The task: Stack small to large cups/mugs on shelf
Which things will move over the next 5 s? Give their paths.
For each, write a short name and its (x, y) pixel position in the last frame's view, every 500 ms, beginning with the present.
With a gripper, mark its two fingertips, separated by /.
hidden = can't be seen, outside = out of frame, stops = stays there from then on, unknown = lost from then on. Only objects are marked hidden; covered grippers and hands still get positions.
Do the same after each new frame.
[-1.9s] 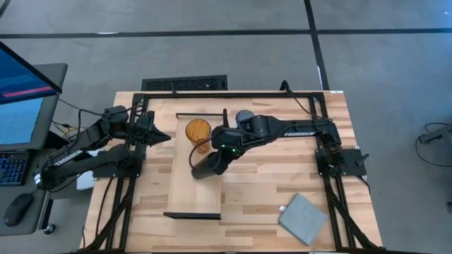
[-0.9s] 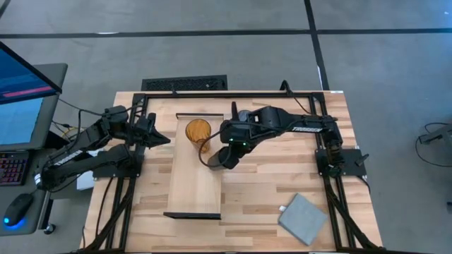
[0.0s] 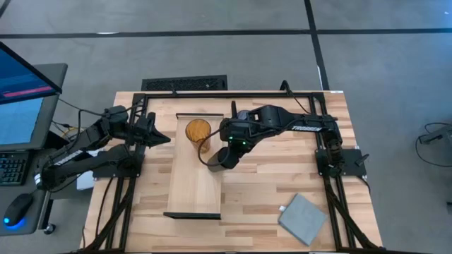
dark gray cup: (218, 161) (215, 164) (216, 164) (216, 164) (216, 164) (214, 164) (212, 165) stops
robot's right gripper: (232, 153)/(233, 152) (230, 155)/(231, 154) (229, 157)/(230, 155) (225, 157)/(227, 155) (221, 155)/(223, 153) (216, 154)/(218, 152) (214, 154)/(216, 152) (214, 154)/(216, 152) (211, 154)/(215, 150) (215, 150)/(220, 144) (228, 165)/(233, 160)

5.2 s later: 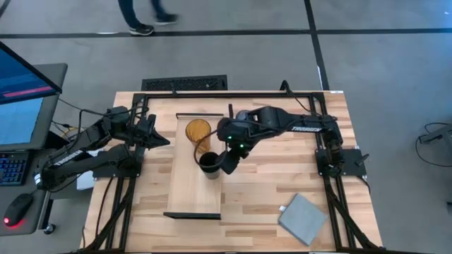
dark gray cup: (210, 166) (208, 166) (203, 164) (200, 164) (200, 164) (200, 164) (198, 164) (196, 163) stops
robot's right gripper: (224, 165)/(229, 160) (221, 171)/(226, 166) (214, 169)/(218, 164) (211, 170)/(215, 165) (213, 171)/(216, 166) (211, 168)/(214, 162) (209, 168)/(211, 162) (207, 168)/(208, 162) (205, 167)/(206, 161) (224, 163)/(226, 157) (240, 121)/(245, 117)

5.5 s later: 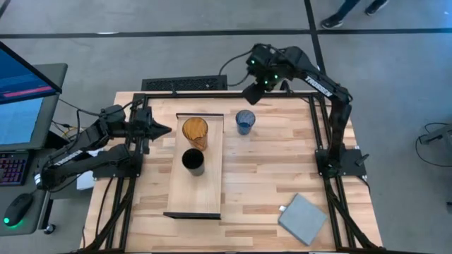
blue translucent cup: (245, 122) (245, 122) (245, 122) (245, 122) (245, 122) (245, 122) (244, 123) (245, 127) (247, 143) (234, 168) (217, 182)
robot's right gripper: (252, 95)/(258, 90) (258, 104)/(266, 96) (249, 109)/(257, 102) (248, 117)/(255, 110) (246, 116)/(254, 109) (245, 119)/(252, 112) (246, 117)/(250, 113) (247, 118)/(247, 118) (251, 132)/(251, 132) (244, 158)/(244, 157) (226, 175)/(227, 175)

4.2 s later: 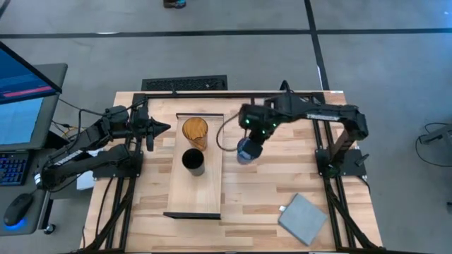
blue translucent cup: (247, 151) (227, 176) (213, 186) (212, 191) (212, 192) (212, 193) (211, 193) (208, 193) stops
robot's left gripper: (170, 127)/(170, 127) (171, 131)/(171, 131) (171, 136)/(171, 136) stops
robot's right gripper: (252, 141)/(252, 141) (235, 165)/(235, 165) (220, 176)/(220, 176) (221, 184)/(221, 184) (219, 184)/(219, 183) (219, 185)/(220, 184) (217, 185)/(219, 183) (210, 186)/(214, 180) (206, 179)/(210, 173) (213, 173)/(217, 168) (227, 183)/(231, 177)

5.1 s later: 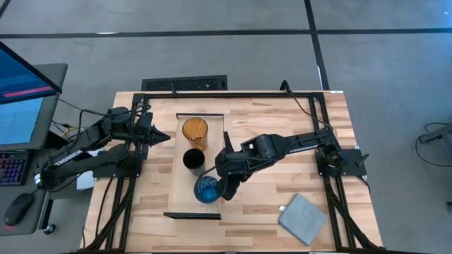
blue translucent cup: (207, 190) (203, 191) (202, 192) (197, 192) (195, 192) stops
robot's left gripper: (170, 138)/(170, 138) (170, 138)/(170, 138) (170, 138)/(170, 138) (170, 138)/(170, 138) (170, 138)/(170, 138) (170, 138)/(170, 138) (167, 126)/(167, 126) (147, 100)/(147, 100) (135, 81)/(135, 81) (137, 78)/(137, 78) (141, 82)/(141, 82)
robot's right gripper: (226, 184)/(230, 179) (216, 187)/(220, 182) (217, 191)/(221, 185) (213, 195)/(217, 190) (209, 195)/(212, 189) (209, 194)/(212, 188) (228, 161)/(232, 155) (259, 94)/(262, 86) (271, 60)/(273, 53) (273, 56)/(274, 50) (285, 70)/(288, 66)

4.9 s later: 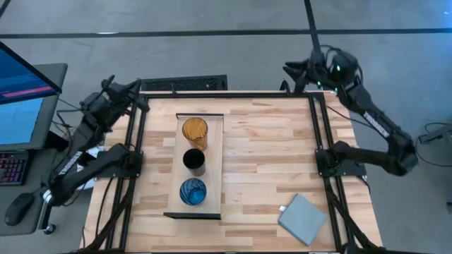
robot's left gripper: (140, 79)/(140, 79) (136, 91)/(136, 91) (149, 103)/(149, 103) (150, 104)/(150, 104) (153, 104)/(153, 104) (155, 105)/(155, 105) stops
robot's right gripper: (282, 66)/(285, 62) (288, 80)/(291, 77) (280, 96)/(282, 93) (282, 103)/(284, 100) (282, 104)/(285, 100) (278, 112)/(281, 109) (282, 114)/(284, 111) (291, 117)/(294, 114) stops

